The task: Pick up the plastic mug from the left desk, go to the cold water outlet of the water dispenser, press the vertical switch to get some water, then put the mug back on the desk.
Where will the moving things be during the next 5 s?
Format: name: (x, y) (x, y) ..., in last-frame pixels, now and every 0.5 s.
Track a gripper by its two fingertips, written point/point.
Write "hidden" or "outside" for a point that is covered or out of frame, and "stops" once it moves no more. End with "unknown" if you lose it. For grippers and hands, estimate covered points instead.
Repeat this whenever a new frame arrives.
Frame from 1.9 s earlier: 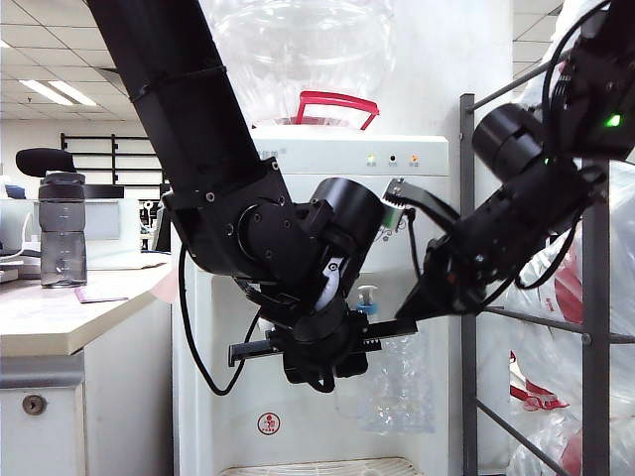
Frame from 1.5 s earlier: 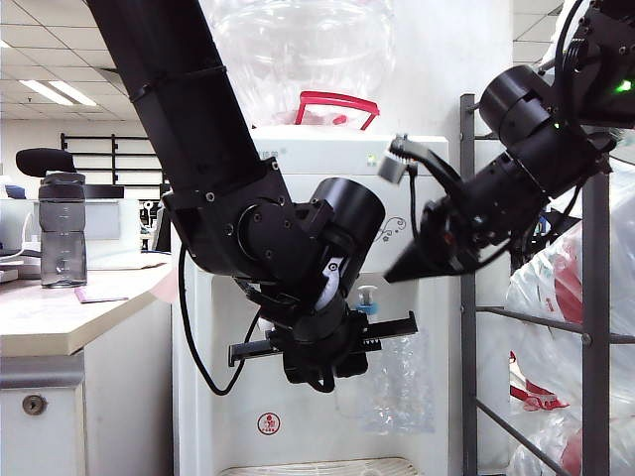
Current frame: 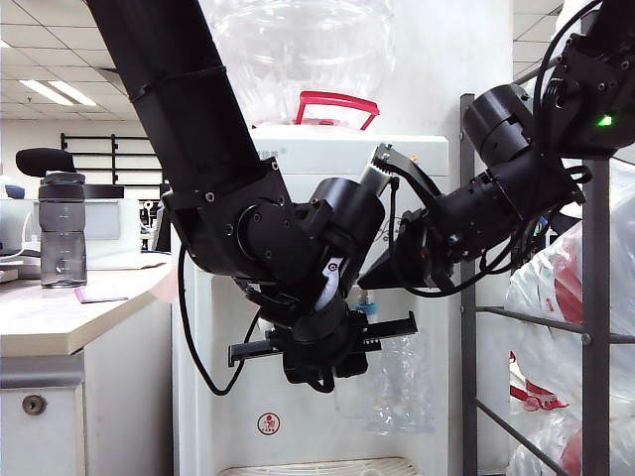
robot's right gripper: (359, 282)/(359, 282) (357, 265)/(357, 265) (358, 285)/(358, 285) (359, 289)/(359, 289) (361, 293)/(361, 293) (362, 294)/(362, 294) stops

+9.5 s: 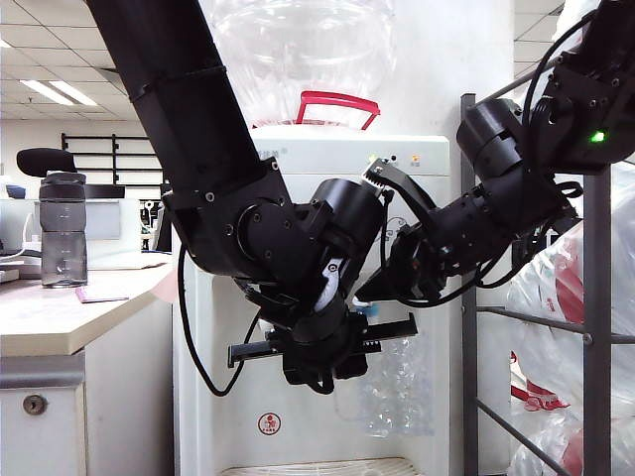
clear plastic mug: (390, 385) (390, 386) (390, 386) (390, 387) (390, 389) (391, 398) (393, 409) (390, 418) (388, 401) (383, 346) (379, 265)
robot's left gripper: (339, 371)/(342, 371) (339, 371)/(342, 371) (339, 371)/(342, 371) (339, 372)/(342, 371) (338, 373)/(342, 372) (337, 376)/(340, 375) (346, 386)/(349, 386) (331, 397)/(334, 397) (325, 382)/(329, 381) (320, 339)/(324, 338) (318, 264)/(321, 263)
robot's right gripper: (363, 300)/(363, 300) (363, 300)/(363, 300) (363, 300)/(363, 300) (363, 300)/(363, 300) (374, 270)/(374, 270) (383, 237)/(383, 237) (385, 221)/(385, 221) (387, 214)/(387, 214) (387, 200)/(387, 200) (389, 168)/(389, 168) (405, 113)/(405, 113)

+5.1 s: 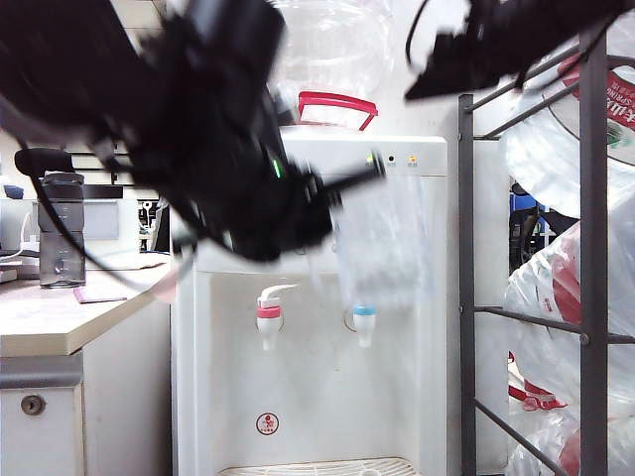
clear plastic mug: (378, 243) (324, 151) (247, 66) (148, 71) (31, 202) (42, 257) (47, 277) stops
robot's left gripper: (317, 245)/(320, 243) (307, 153)/(310, 151) (274, 80)/(277, 78) (41, 13)/(45, 13) outside outside outside/(3, 249) outside outside outside outside
robot's right gripper: (408, 99)/(408, 99) (426, 33)/(426, 33) outside outside outside outside outside outside outside (627, 120)/(627, 120) (629, 153)/(629, 153)

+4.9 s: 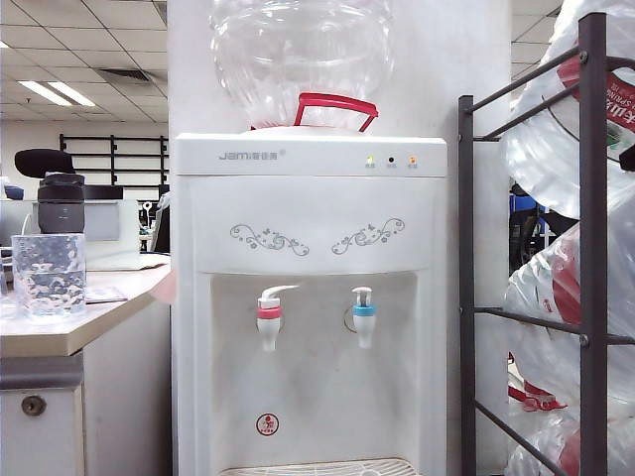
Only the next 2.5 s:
robot's right gripper: (630, 155)/(630, 155) outside outside outside outside outside

